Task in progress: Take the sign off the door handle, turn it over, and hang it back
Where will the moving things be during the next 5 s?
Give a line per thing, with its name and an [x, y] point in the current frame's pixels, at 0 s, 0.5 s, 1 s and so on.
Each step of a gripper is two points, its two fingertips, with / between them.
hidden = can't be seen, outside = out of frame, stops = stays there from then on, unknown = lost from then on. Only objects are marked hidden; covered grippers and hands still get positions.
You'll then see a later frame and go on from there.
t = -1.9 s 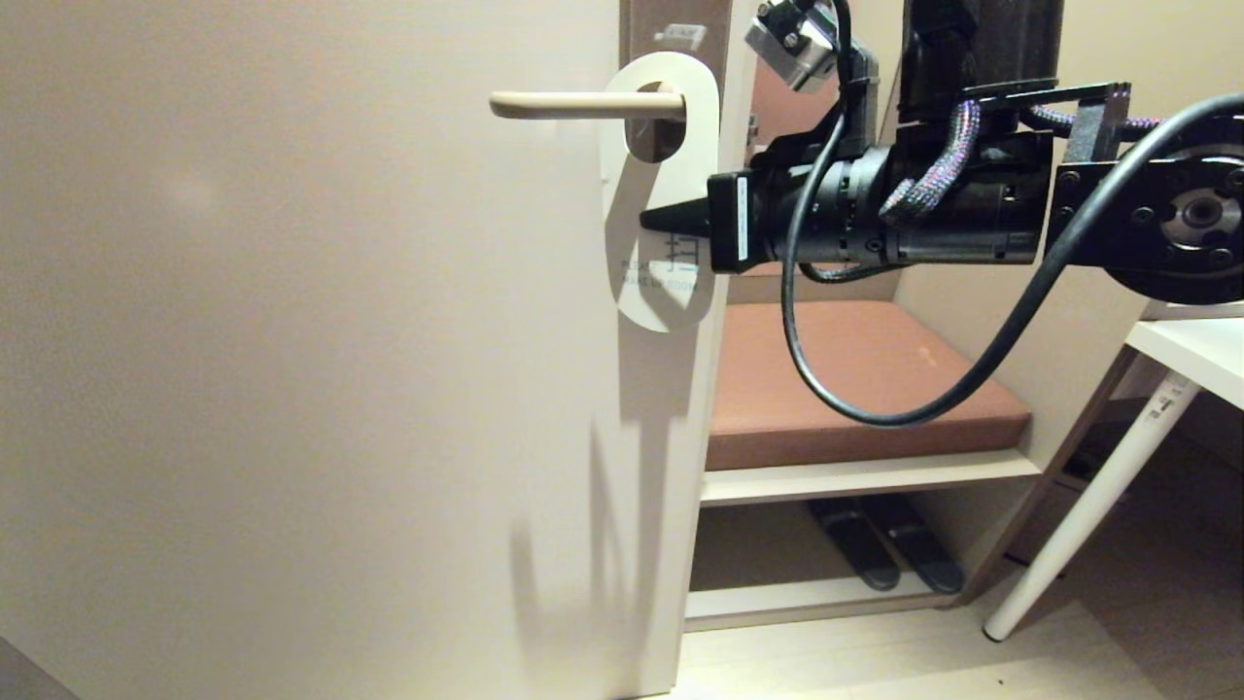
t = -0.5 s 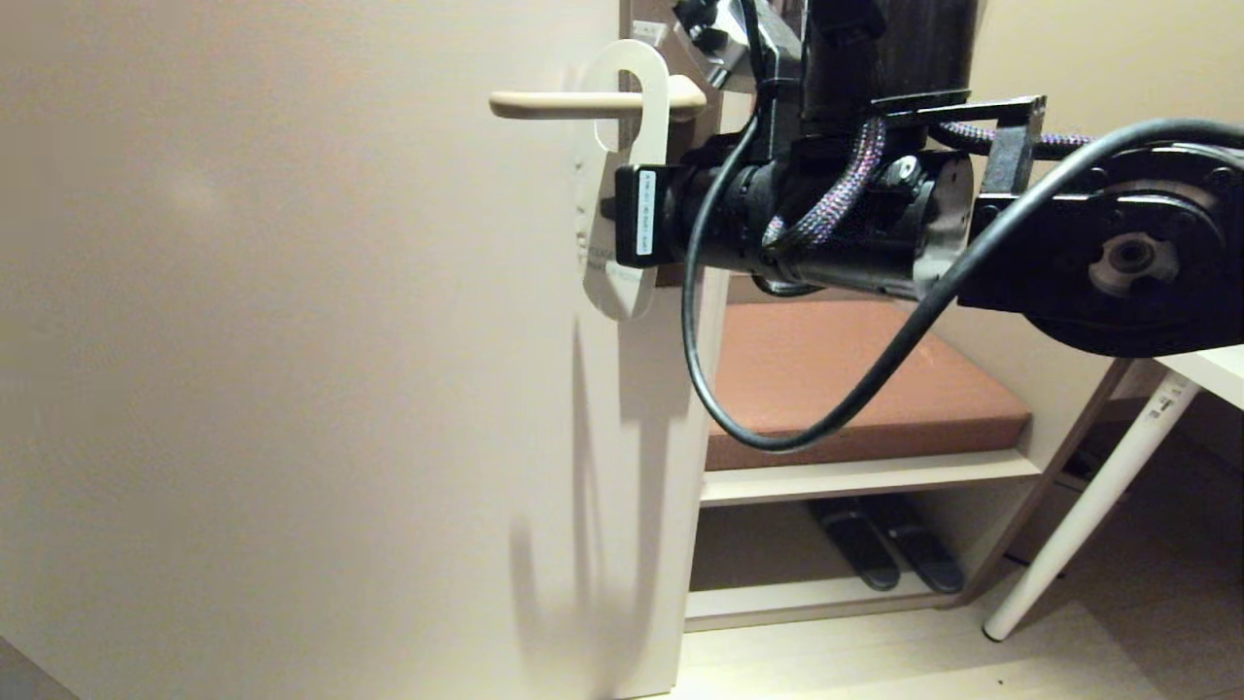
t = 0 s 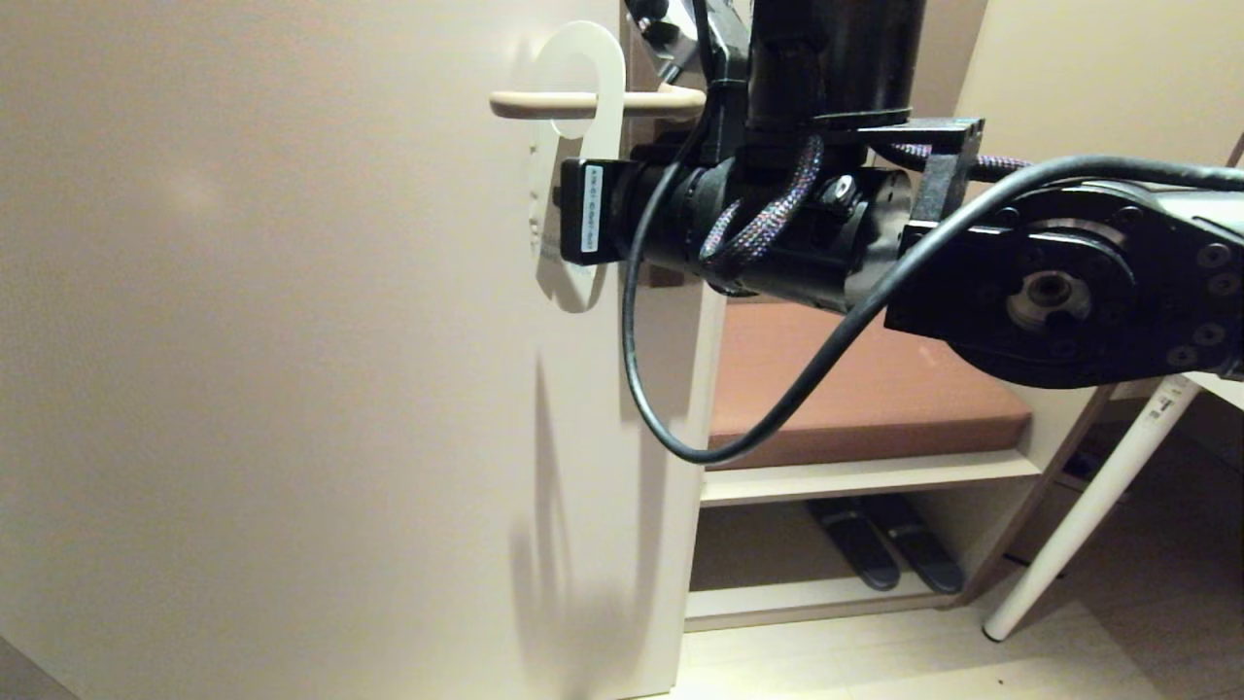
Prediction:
white door hanger sign: [575, 159] [549, 155] [523, 166] [497, 156] [474, 154] [482, 146] [575, 140] [742, 144] [909, 147] [1061, 203] [1184, 362]
robot's right gripper: [553, 184]/[556, 184] [529, 175]/[532, 175] [502, 189]/[506, 189] [476, 177]/[480, 177] [447, 179]/[451, 179] [418, 177]/[423, 177] [547, 171]/[550, 171] [746, 164]/[749, 164] [860, 173]/[863, 172] [1052, 179]/[1055, 179] outside

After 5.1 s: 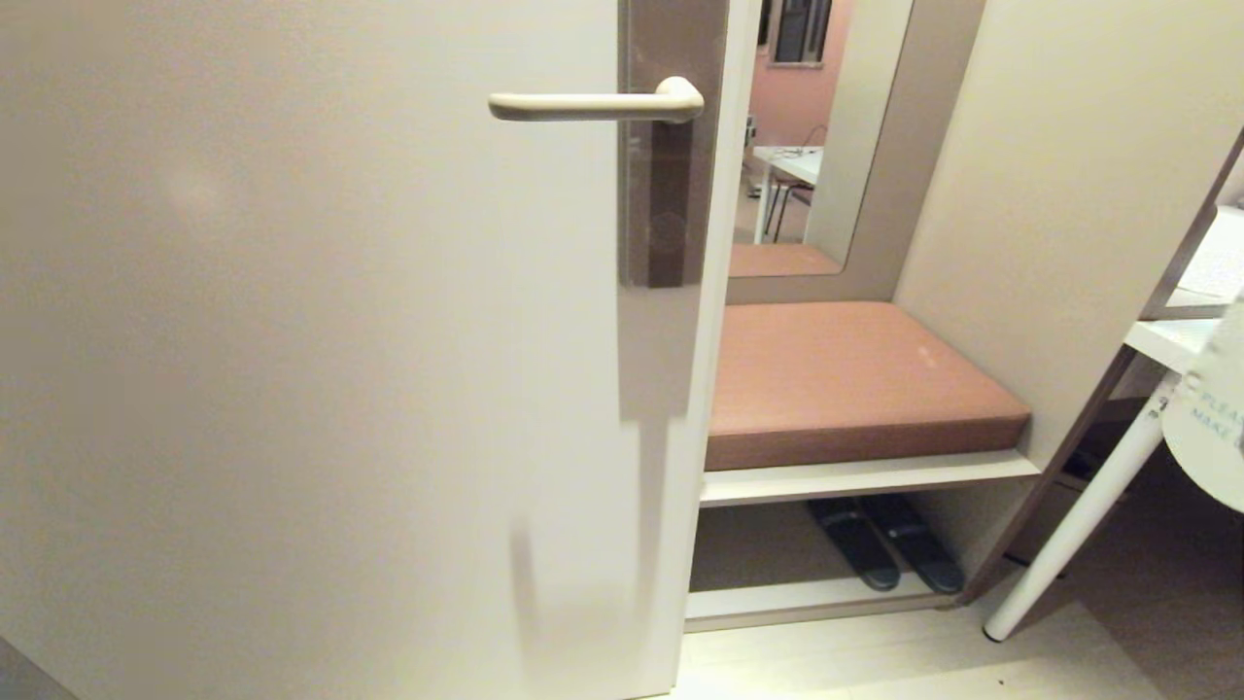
white door hanger sign: [1217, 404] [1218, 605] [1219, 664] [1219, 687] stops

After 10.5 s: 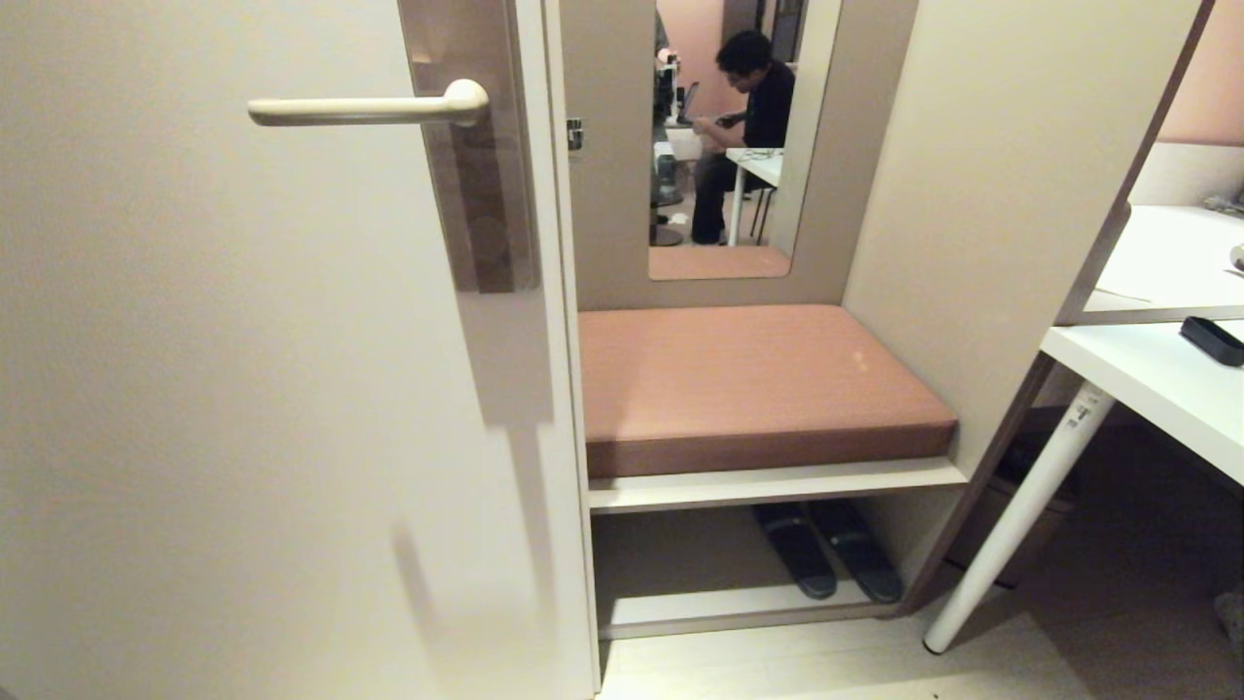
white door hanger sign: [1221, 690] hidden hidden hidden [1207, 258] [1147, 180] [1031, 132] [931, 127] [902, 134] [876, 142] [850, 154]
robot's left gripper: outside [11, 550]/[14, 552] [165, 365]/[167, 367] [307, 318]/[308, 320] [421, 316]/[421, 318] [530, 295]/[531, 296] [611, 311]/[613, 312] [649, 330]/[650, 332] [660, 341]/[662, 343] [648, 325]/[680, 360] [644, 292]/[708, 359]
robot's right gripper: outside outside outside outside outside [1222, 113]/[1218, 112] [996, 129]/[993, 128] [874, 118]/[872, 118] [846, 140]/[845, 140] [825, 162]/[823, 161] [806, 171]/[804, 170]

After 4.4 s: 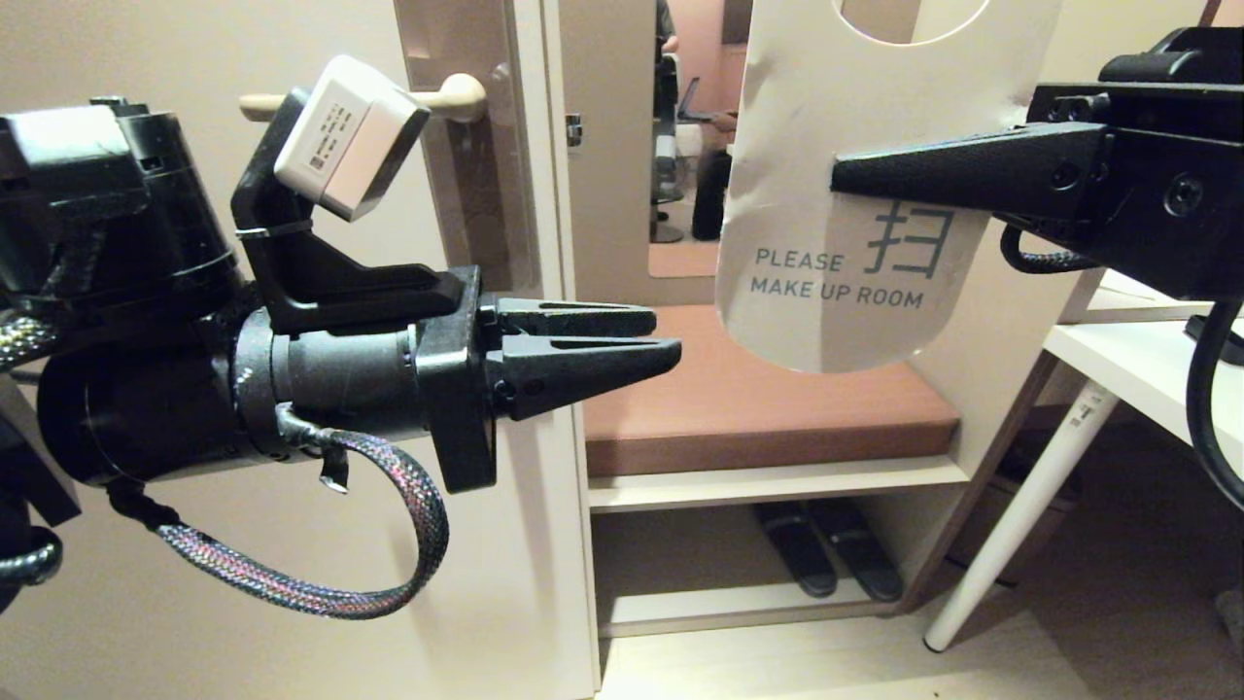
white door hanger sign: [879, 140] [859, 152] [816, 161] [776, 174] [741, 181] [720, 182] [699, 194] [690, 198] [683, 193] stops
robot's left gripper: [653, 329]/[675, 354] [643, 291]/[701, 353] [662, 299]/[741, 384] [682, 296]/[774, 393] [704, 304]/[808, 424] [705, 299]/[811, 418] [705, 293]/[813, 411] [705, 294]/[813, 415] [719, 304]/[781, 372] [755, 336]/[768, 351] [753, 342]/[766, 358]
robot's right gripper: [828, 157]/[827, 156] [812, 171]/[809, 170] [759, 199]/[757, 197] [711, 219]/[709, 217] [684, 214]/[683, 212] [657, 223]/[656, 220] [640, 240]/[640, 237] [631, 245]/[630, 242] [625, 256]/[624, 253] [621, 262]/[621, 260] [622, 283]/[620, 259]

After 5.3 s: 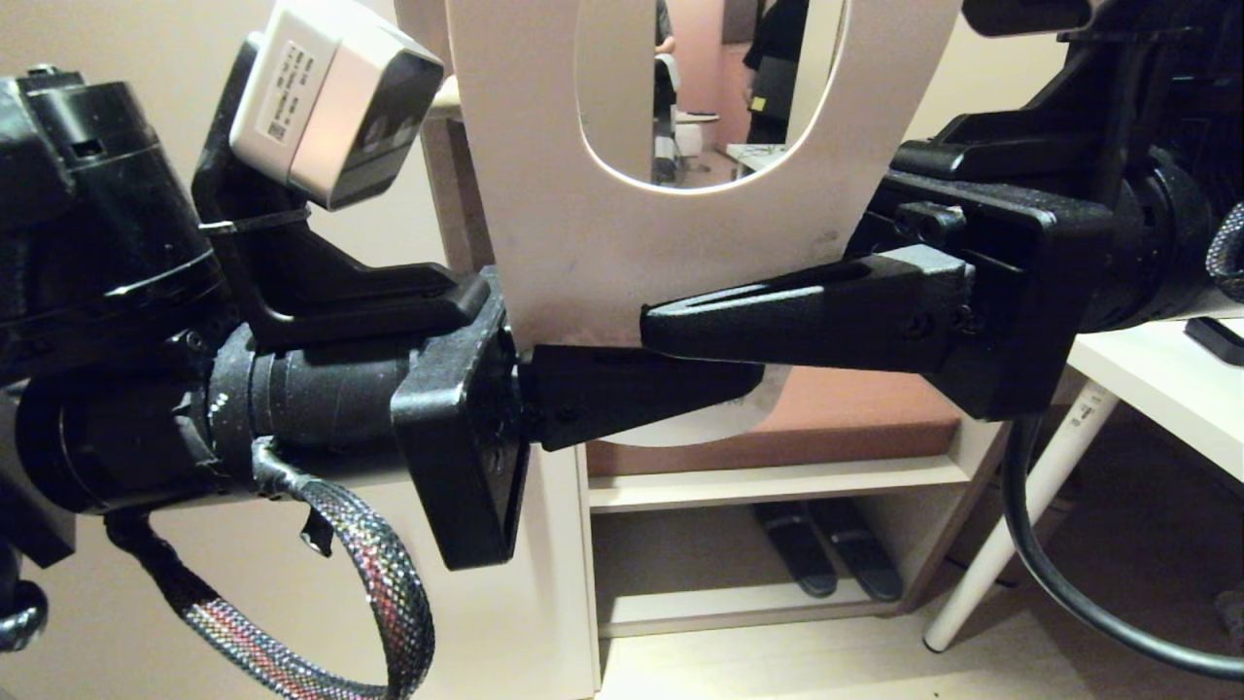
white door hanger sign: [680, 198] [664, 195] [645, 191] [626, 188] [606, 185] [565, 179] [525, 175] [449, 175] [338, 181] [247, 205] [197, 261]
robot's left gripper: [744, 354]/[757, 371] [733, 352]/[746, 367] [710, 338]/[722, 351] [701, 331]/[711, 345] [685, 324]/[695, 336] [640, 308]/[648, 318] [616, 308]/[623, 317] [570, 311]/[576, 321] [511, 312]/[514, 323] [463, 334]/[464, 349] [425, 386]/[423, 407]
robot's right gripper: [626, 304]/[620, 242] [629, 316]/[620, 225] [634, 303]/[621, 199] [711, 220]/[668, 140] [848, 65]/[743, 66] [929, 20]/[797, 53] [911, 23]/[834, 45] [885, 98]/[885, 98] [1013, 224]/[1014, 224] [1194, 353]/[1196, 352] outside

